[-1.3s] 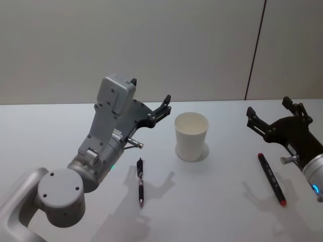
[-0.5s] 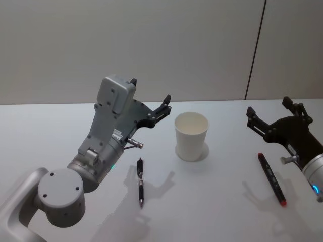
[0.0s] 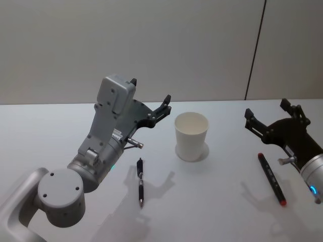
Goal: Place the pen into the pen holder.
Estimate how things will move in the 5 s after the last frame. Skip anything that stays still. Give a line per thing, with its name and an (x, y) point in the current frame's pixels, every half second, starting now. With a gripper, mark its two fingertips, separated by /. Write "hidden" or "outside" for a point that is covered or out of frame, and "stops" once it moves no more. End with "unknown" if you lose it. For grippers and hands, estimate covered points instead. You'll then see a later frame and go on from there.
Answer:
robot's right gripper: (246, 114)/(281, 103) (243, 123)/(277, 113) (245, 133)/(279, 122) (251, 139)/(284, 130) (255, 144)/(287, 137) (254, 151)/(285, 146) (252, 158)/(282, 155) (250, 159)/(280, 157) (248, 159)/(278, 158) (247, 162)/(275, 161) (249, 163)/(264, 163)

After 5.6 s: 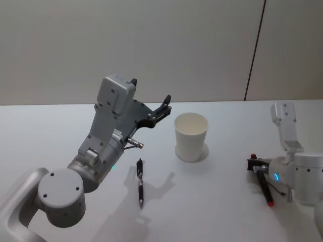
black marker with red ends: (262, 180) (259, 170) (258, 149) (254, 126) (245, 103) (232, 89) (221, 86) (214, 87) (210, 88) (206, 91) (201, 94)
robot's right gripper: (251, 164)/(256, 163) (249, 153)/(255, 153) (249, 128)/(254, 128) (246, 105)/(252, 104) (237, 79)/(243, 78) (224, 65)/(230, 63) (213, 64)/(219, 62) (206, 66)/(212, 64) (202, 68)/(207, 67) (199, 70)/(204, 68) (194, 74)/(200, 72)

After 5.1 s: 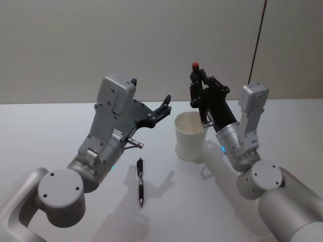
black marker with red ends: (200, 95) (197, 98) (194, 100) (194, 103) (191, 112) (187, 124) (184, 127) stops
robot's right gripper: (193, 75)/(199, 73) (191, 78)/(196, 76) (188, 81)/(194, 79) (187, 84)/(192, 82) (187, 85)/(193, 83) (185, 86)/(200, 82) (181, 91)/(209, 81) (185, 91)/(213, 82) (199, 90)/(227, 82) (214, 95)/(244, 87) (233, 106)/(264, 97)

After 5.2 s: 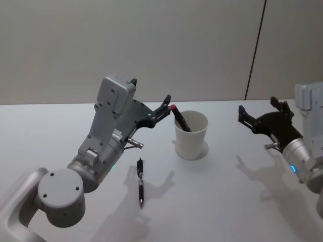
robot's left gripper: (134, 85)/(166, 101) (134, 85)/(166, 101) (134, 85)/(166, 101) (134, 85)/(166, 101) (127, 90)/(160, 104) (118, 107)/(151, 118) (115, 131)/(147, 138) (117, 152)/(147, 158) (118, 163)/(148, 169) (120, 172)/(150, 177) (123, 180)/(153, 185)
robot's right gripper: (239, 110)/(269, 100) (253, 119)/(284, 108) (266, 122)/(297, 111) (270, 123)/(301, 110) stops

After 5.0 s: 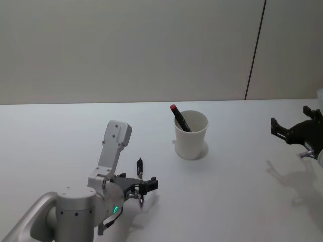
black retractable pen: (141, 182) (141, 182) (141, 182) (142, 183) (143, 183) (144, 182) (145, 182) (145, 175) (141, 165) (139, 152) (144, 139)
robot's left gripper: (123, 180)/(153, 185) (123, 186)/(152, 191) (122, 188)/(149, 193) (125, 190)/(145, 194) (129, 194)/(145, 198) (131, 195)/(144, 198) (136, 193)/(143, 196) (138, 187)/(143, 188) (135, 178)/(139, 179) (129, 168)/(133, 170) (132, 155)/(136, 157)

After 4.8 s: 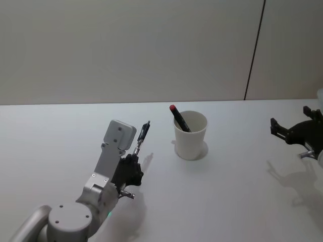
black retractable pen: (138, 145) (151, 132) (167, 124) (184, 121) (204, 123) (214, 124) (215, 123) (220, 123) (224, 128) (225, 131) (225, 132)
robot's left gripper: (129, 162)/(133, 164) (138, 148)/(143, 151) (152, 141)/(156, 143) (170, 136)/(173, 140) (190, 135)/(193, 139) (200, 135)/(203, 139) (201, 134)/(204, 138) (205, 135)/(208, 138) (208, 140)/(211, 144) (209, 143)/(212, 147) (209, 144)/(212, 148)

